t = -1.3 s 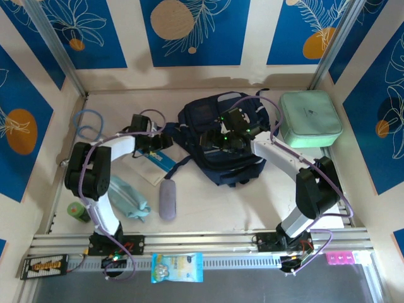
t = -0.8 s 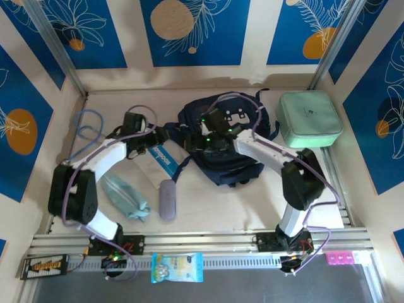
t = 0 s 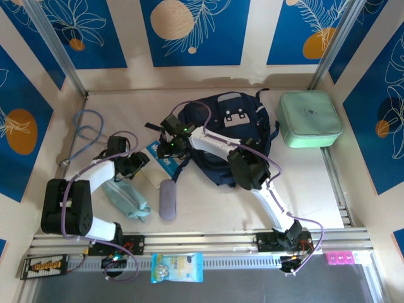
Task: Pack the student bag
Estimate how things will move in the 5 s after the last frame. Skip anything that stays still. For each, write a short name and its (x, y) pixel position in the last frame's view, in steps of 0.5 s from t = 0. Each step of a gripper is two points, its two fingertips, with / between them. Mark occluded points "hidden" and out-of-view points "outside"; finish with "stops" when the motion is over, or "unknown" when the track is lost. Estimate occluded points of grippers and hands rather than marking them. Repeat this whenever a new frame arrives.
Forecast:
white and blue notebook: (158, 163) (159, 162) (161, 161) (163, 160) (163, 160) (158, 158) (142, 142) (163, 119) (186, 109) (193, 106) (193, 109)
robot's left gripper: (138, 171)/(147, 162) (141, 171)/(148, 164) (142, 171)/(150, 163) (147, 162)/(154, 155) (152, 165)/(157, 158) (151, 163)/(151, 162) (137, 139)/(137, 139) (160, 119)/(160, 119) (181, 115)/(181, 115) (184, 111)/(184, 111) (184, 112)/(184, 112)
robot's right gripper: (162, 157)/(171, 156) (164, 160)/(172, 159) (164, 160)/(172, 159) (166, 158)/(175, 158) (166, 158)/(175, 158) (166, 158)/(174, 158) (179, 135)/(191, 138) (204, 132)/(211, 143) (207, 121)/(207, 134) (206, 122)/(205, 131) (205, 117)/(204, 120)

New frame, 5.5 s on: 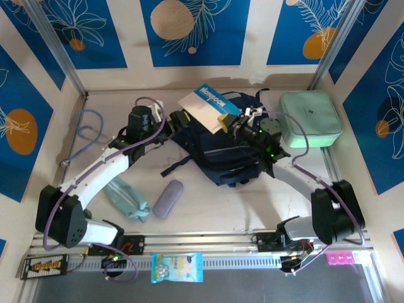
white and blue notebook: (210, 109) (238, 116) (267, 123) (282, 128) (279, 132) (276, 136) (258, 140) (240, 133) hidden hidden hidden
navy backpack: (223, 136) (223, 136) (223, 136) (223, 136) (221, 135) (220, 134) (218, 133) (215, 135) stops
robot's left gripper: (178, 127)/(188, 119) (203, 134)/(219, 144) (224, 150)/(229, 165) (223, 151)/(225, 159) (224, 142)/(224, 143) (219, 122)/(220, 122) (218, 116)/(218, 116) (216, 117)/(216, 117) stops
robot's right gripper: (220, 117)/(220, 118) (267, 119)/(267, 119) (287, 132)/(287, 132) (285, 136)/(285, 136) (293, 141)/(293, 141) (294, 147)/(295, 148) (264, 147)/(265, 148) (243, 144)/(243, 144) (232, 136)/(233, 136) (222, 127)/(225, 133) (237, 135)/(242, 146)

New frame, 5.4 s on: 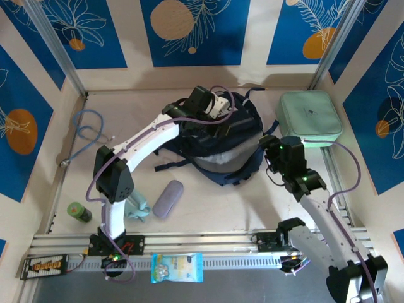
navy backpack: (215, 136) (216, 136) (216, 136) (215, 136) (200, 129) (196, 127) stops
robot's left gripper: (218, 126)/(225, 129) (178, 132)/(193, 130) (168, 139)/(177, 134) (175, 136)/(175, 136) (164, 139)/(164, 139) (168, 141)/(168, 141) (168, 136)/(168, 136) (167, 135)/(167, 135) (168, 136)/(168, 136) (169, 137)/(169, 137) (170, 140)/(170, 140)
robot's right gripper: (264, 141)/(269, 153) (252, 149)/(261, 160) (248, 157)/(259, 170) (243, 161)/(251, 170) (231, 136)/(238, 142) (241, 124)/(252, 131) (193, 161)/(201, 161) (182, 148)/(189, 148) (187, 145)/(192, 145) (190, 145)/(193, 145) (205, 154)/(209, 153)

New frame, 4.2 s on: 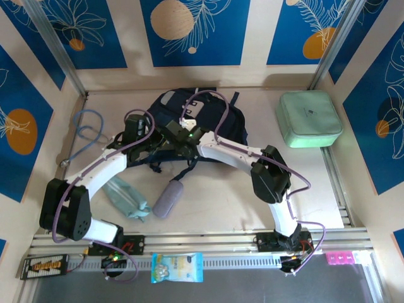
robot's left gripper: (168, 136)/(168, 136) (169, 138)/(169, 138) (170, 139)/(170, 139) (169, 139)/(169, 139) (169, 141)/(169, 141) (169, 143)/(169, 143) (173, 147)/(173, 147) (153, 143)/(165, 135) (169, 155)/(176, 145) (176, 159)/(179, 153) (177, 157)/(177, 157)
robot's right gripper: (188, 145)/(192, 145) (193, 149)/(196, 148) (202, 153)/(208, 152) (204, 152)/(206, 152) (219, 159)/(221, 159) (234, 160)/(235, 160) (236, 167)/(236, 167) (205, 167)/(205, 167) (189, 162)/(190, 162) (189, 163)/(189, 163) (201, 169)/(201, 169)

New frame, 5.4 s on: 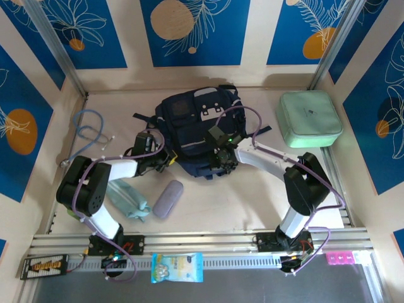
navy backpack: (201, 131) (201, 131) (200, 131) (196, 130) (190, 125) (190, 123) (190, 124) (190, 124) (190, 124) (191, 124) (199, 126)
robot's left gripper: (175, 157)/(175, 157) (175, 156)/(175, 156) (174, 156)/(174, 156) (152, 143)/(161, 137) (144, 146)/(155, 138) (152, 151)/(159, 145) (156, 151)/(158, 149) (157, 148)/(157, 148) (157, 147)/(157, 147) (157, 147)/(157, 147) (172, 143)/(172, 143)
robot's right gripper: (219, 165)/(220, 165) (218, 166)/(219, 166) (236, 161)/(237, 161) (209, 164)/(209, 164) (177, 154)/(177, 154) (172, 157)/(172, 157) (170, 161)/(171, 161) (184, 159)/(185, 159) (210, 155)/(210, 155) (225, 144)/(225, 144) (235, 135)/(237, 135)

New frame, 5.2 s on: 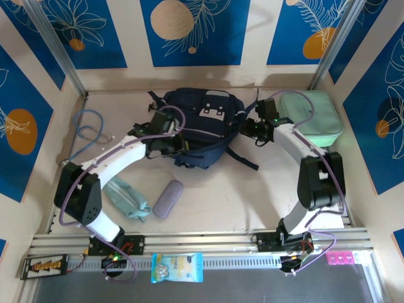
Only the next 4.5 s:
navy backpack: (203, 126) (208, 129) (209, 129) (208, 129) (208, 129) (204, 134) (201, 137) (200, 138) stops
robot's left gripper: (185, 149)/(186, 149) (199, 148)/(215, 152) (202, 138)/(212, 156) (210, 137)/(214, 149) (210, 140)/(210, 141) (203, 144)/(204, 144) (197, 141)/(197, 141) (196, 142)/(196, 142) (195, 146)/(195, 146) (195, 146)/(195, 146)
robot's right gripper: (243, 131)/(252, 134) (246, 136)/(260, 143) (256, 132)/(273, 144) (256, 133)/(271, 145) (254, 134)/(268, 147) (234, 120)/(245, 130) (229, 128)/(239, 139) (227, 113)/(237, 121) (226, 124)/(234, 129) (230, 128)/(234, 131)

